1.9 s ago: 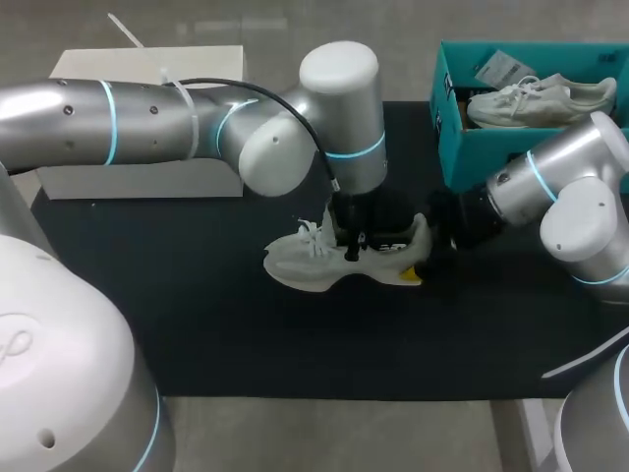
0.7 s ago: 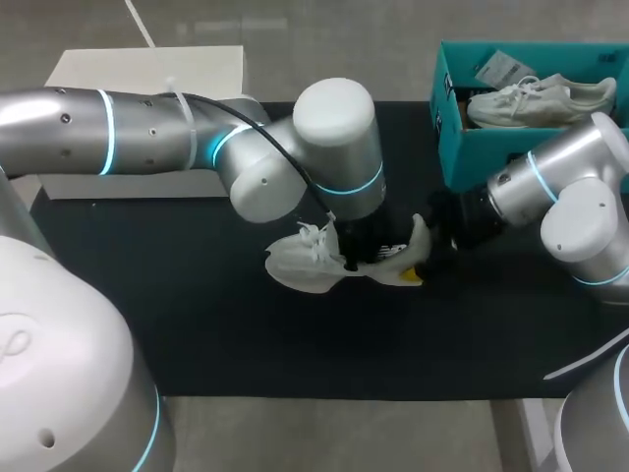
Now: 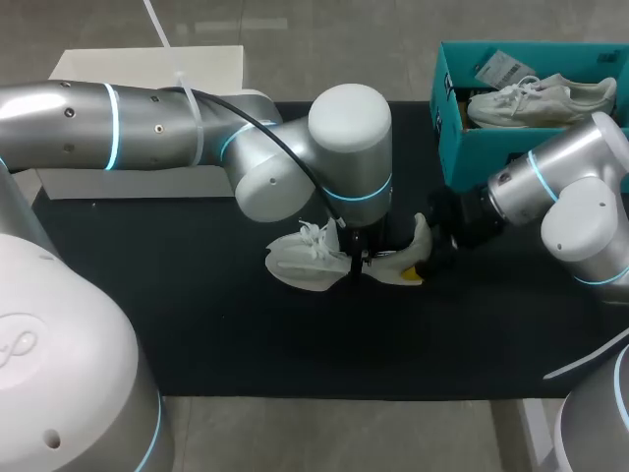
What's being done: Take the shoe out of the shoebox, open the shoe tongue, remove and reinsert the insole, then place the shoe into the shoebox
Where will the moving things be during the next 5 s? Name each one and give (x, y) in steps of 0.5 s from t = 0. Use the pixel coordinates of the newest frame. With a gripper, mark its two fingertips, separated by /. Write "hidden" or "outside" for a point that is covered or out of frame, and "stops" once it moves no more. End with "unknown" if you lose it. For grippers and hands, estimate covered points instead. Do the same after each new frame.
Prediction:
blue and black insole: (352, 259) (353, 253) (354, 247) (356, 238) (359, 215) (373, 192) (378, 158) (385, 137) (387, 142) (375, 159) (364, 176)
left gripper: (358, 272)/(359, 263) (359, 259)/(360, 251) (360, 246)/(361, 239) (360, 234)/(362, 228) (360, 208)/(362, 203) (372, 178)/(374, 172) (372, 145)/(374, 139) (376, 122)/(378, 117) (374, 122)/(376, 121) (358, 133)/(358, 136) (341, 145)/(341, 150)

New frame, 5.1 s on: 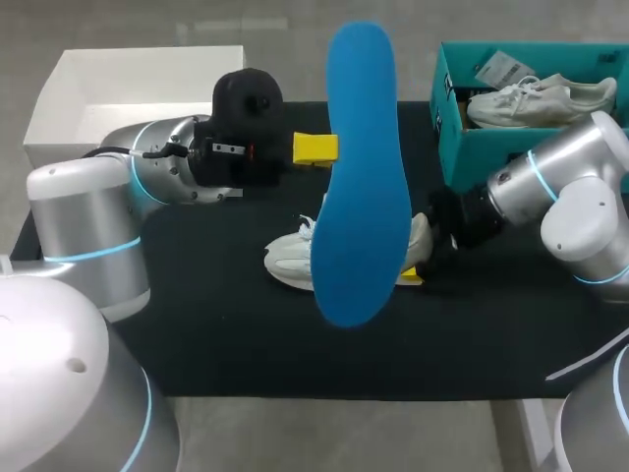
white sneaker: (348, 251) (348, 251) (348, 251) (348, 251) (348, 251) (348, 251) (348, 251) (348, 251) (348, 251) (349, 235) (346, 220)
right gripper: (401, 274)/(403, 245) (403, 261)/(401, 224) (404, 248)/(400, 208) (408, 251)/(404, 212) (408, 250)/(404, 212) (403, 245)/(400, 209) (398, 241)/(396, 205) (381, 235)/(380, 208) (357, 228)/(357, 216) (361, 214)/(365, 205) (356, 209)/(363, 204)

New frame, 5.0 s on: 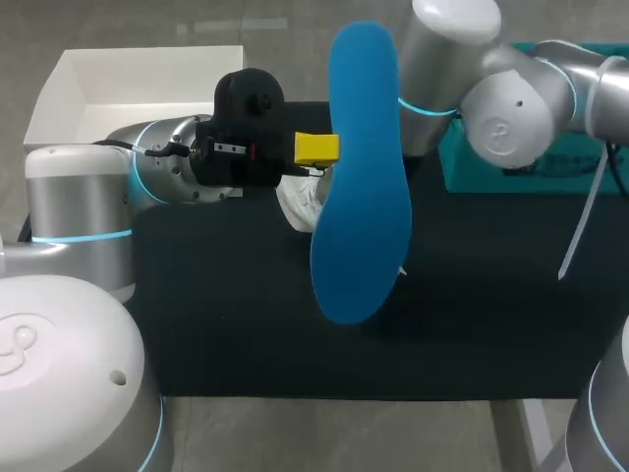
white sneaker: (346, 220) (349, 217) (352, 225) (351, 228) (351, 237) stops
blue and black insole: (362, 177) (362, 177) (362, 177) (362, 177) (362, 177) (362, 177) (346, 171) (332, 151) (331, 139) (324, 141) (310, 138)
left gripper: (339, 147)/(339, 153) (339, 147)/(339, 153) (339, 147)/(339, 153) (339, 147)/(339, 153) (339, 147)/(339, 153) (339, 147)/(339, 153) (323, 149)/(324, 149) (309, 145)/(312, 139) (307, 143)/(310, 136) (300, 142)/(304, 136) (286, 142)/(292, 135)
right gripper: (356, 209)/(363, 204) (359, 212)/(367, 208) (367, 221)/(374, 219) (369, 222)/(378, 221) (369, 216)/(384, 226) (371, 188)/(394, 218) (384, 154)/(406, 197) (407, 142)/(419, 190) (418, 148)/(426, 197) (419, 145)/(428, 196) (423, 121)/(427, 173)

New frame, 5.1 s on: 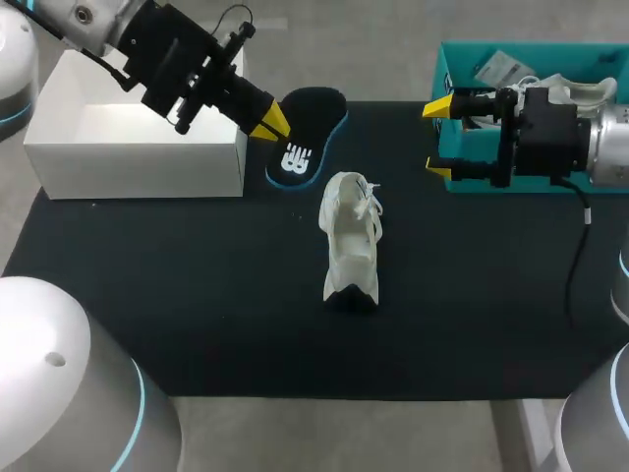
blue and black insole: (308, 137) (336, 161) (367, 158) (381, 153) (383, 165) (376, 181) (374, 182) (374, 180) (381, 180) (390, 180) (399, 167)
left gripper: (283, 142)/(289, 135) (312, 168)/(319, 162) (344, 167)/(352, 161) (361, 164)/(369, 158) (327, 183)/(362, 160) (313, 121)/(376, 98) (315, 86)/(389, 79) (319, 77)/(395, 76) (306, 82)/(379, 71) (288, 89)/(357, 65) (282, 105)/(335, 58)
right gripper: (424, 115)/(427, 167) (408, 106)/(412, 157) (396, 125)/(400, 151) (393, 136)/(396, 145) (396, 142)/(399, 149) (386, 156)/(389, 164) (382, 155)/(385, 163) (381, 154)/(384, 161) (389, 153)/(392, 161) (399, 153)/(402, 161) (409, 142)/(412, 149)

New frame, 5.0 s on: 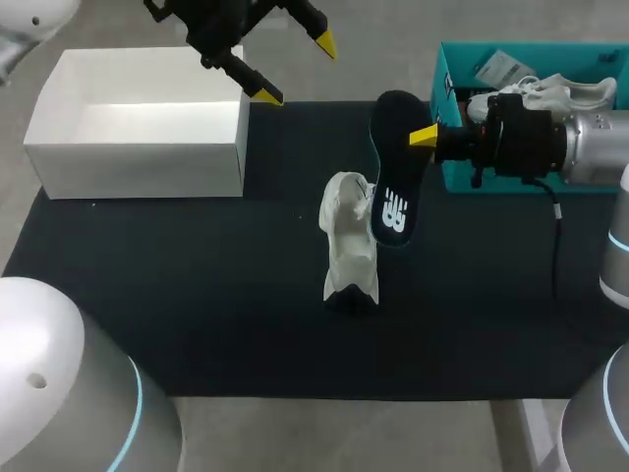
blue and black insole: (399, 167) (395, 150) (386, 149) (377, 147) (379, 147) (361, 156) (352, 159) (352, 163) (353, 167) (354, 169) (357, 182)
left gripper: (282, 105)/(335, 58) (317, 112)/(355, 64) (355, 129)/(371, 90) (374, 136)/(383, 114) (375, 135)/(380, 126) (354, 145)/(359, 137) (345, 147)/(350, 139) (345, 150)/(351, 142) (347, 154)/(353, 146) (348, 156)/(354, 148) (351, 169)/(357, 161)
right gripper: (409, 142)/(412, 149) (409, 129)/(409, 138) (399, 126)/(400, 135) (388, 124)/(389, 133) (391, 125)/(393, 147) (417, 131)/(420, 178) (444, 174)/(457, 213) (487, 182)/(507, 217) (534, 179)/(560, 214) (562, 178)/(592, 211) (562, 178)/(592, 211)

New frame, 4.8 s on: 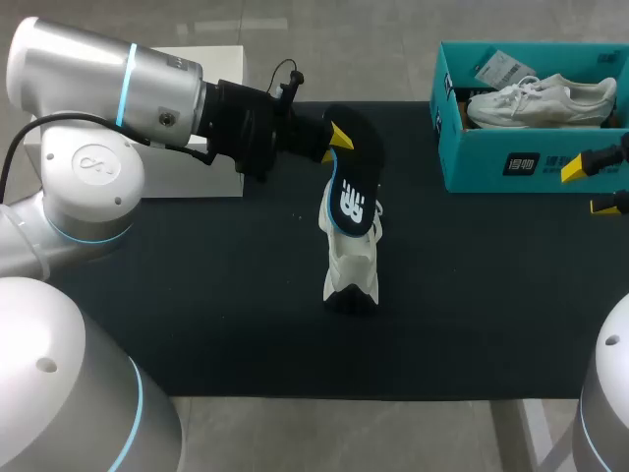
blue and black insole: (354, 169) (361, 201) (352, 229) (347, 251) (346, 262) (337, 259) (337, 252) (344, 245) (349, 240) (352, 237) (355, 234)
left gripper: (348, 156)/(354, 148) (357, 187)/(363, 179) (356, 222)/(361, 214) (354, 247)/(359, 239) (351, 258)/(356, 250) (339, 254)/(343, 247) (336, 248)/(340, 241) (341, 244)/(345, 235) (344, 242)/(348, 232) (347, 239)/(351, 230) (349, 237)/(353, 229)

